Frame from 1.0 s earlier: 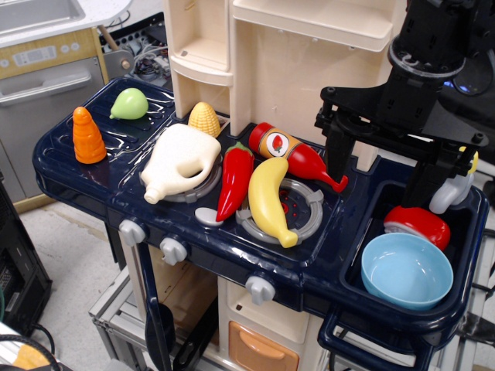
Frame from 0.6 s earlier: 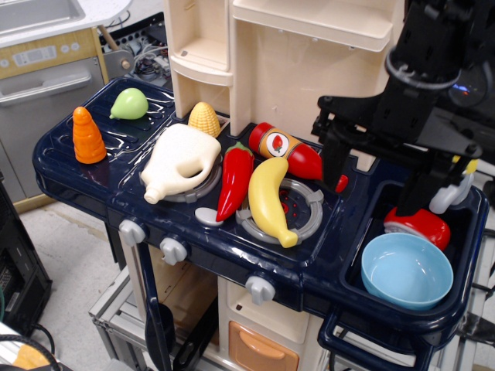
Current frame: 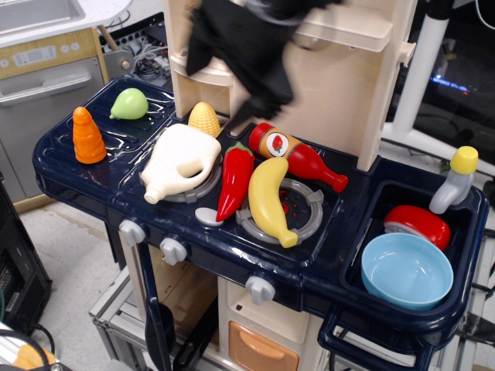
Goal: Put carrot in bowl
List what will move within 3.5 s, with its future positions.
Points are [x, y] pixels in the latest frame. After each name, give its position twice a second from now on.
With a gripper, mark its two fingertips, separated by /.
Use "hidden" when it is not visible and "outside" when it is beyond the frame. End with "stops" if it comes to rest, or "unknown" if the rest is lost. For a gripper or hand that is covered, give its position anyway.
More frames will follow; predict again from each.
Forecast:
orange toy carrot: [88, 139] [88, 139] [88, 139] [89, 139] [90, 140] [98, 143] [161, 117] [319, 155]
black gripper: [189, 74]/[229, 130] [127, 67]/[154, 114] [85, 90]/[108, 127] [78, 105]/[100, 140] [76, 120]/[97, 155] [83, 129]/[105, 155] [144, 114]/[181, 131] [297, 152]/[344, 170]

